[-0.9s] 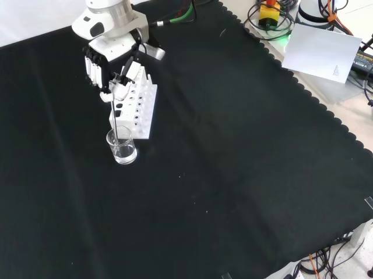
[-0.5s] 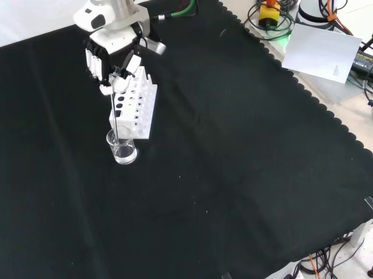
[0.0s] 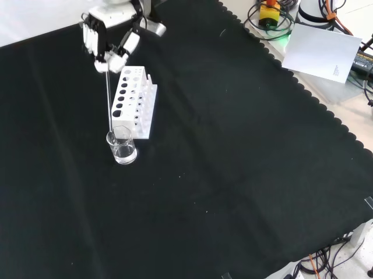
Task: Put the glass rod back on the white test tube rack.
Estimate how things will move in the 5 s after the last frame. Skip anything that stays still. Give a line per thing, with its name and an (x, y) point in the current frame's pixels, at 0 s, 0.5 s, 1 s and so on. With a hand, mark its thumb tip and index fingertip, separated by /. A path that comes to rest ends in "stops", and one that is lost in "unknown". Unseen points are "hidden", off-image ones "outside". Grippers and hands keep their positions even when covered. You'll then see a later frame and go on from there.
clear glass rod: (109, 94) (104, 69) (102, 61) (106, 58) (113, 61) (115, 70) (114, 75) (114, 81) (115, 86) (118, 91) (119, 94)
white and black robot hand: (111, 67)/(104, 68) (109, 38)/(101, 38) (106, 30)/(99, 29) (110, 28)/(103, 27) (118, 32)/(110, 31) (119, 42)/(111, 41) (117, 47)/(109, 47) (117, 53)/(108, 53) (117, 59)/(110, 60) (119, 65)/(112, 66) (120, 68)/(113, 69)

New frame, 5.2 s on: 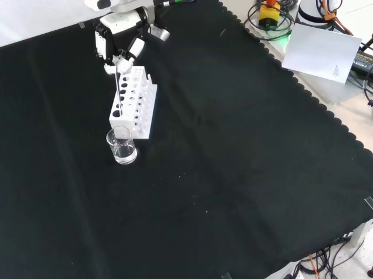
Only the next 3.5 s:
clear glass rod: (119, 95) (120, 99) (120, 100) stops
white and black robot hand: (120, 69)/(113, 70) (121, 74)/(114, 76) (121, 75)/(114, 77) (123, 77)/(116, 79) (124, 78)/(116, 80) (126, 80)/(116, 82) (127, 80)/(113, 81) (127, 75)/(112, 75)

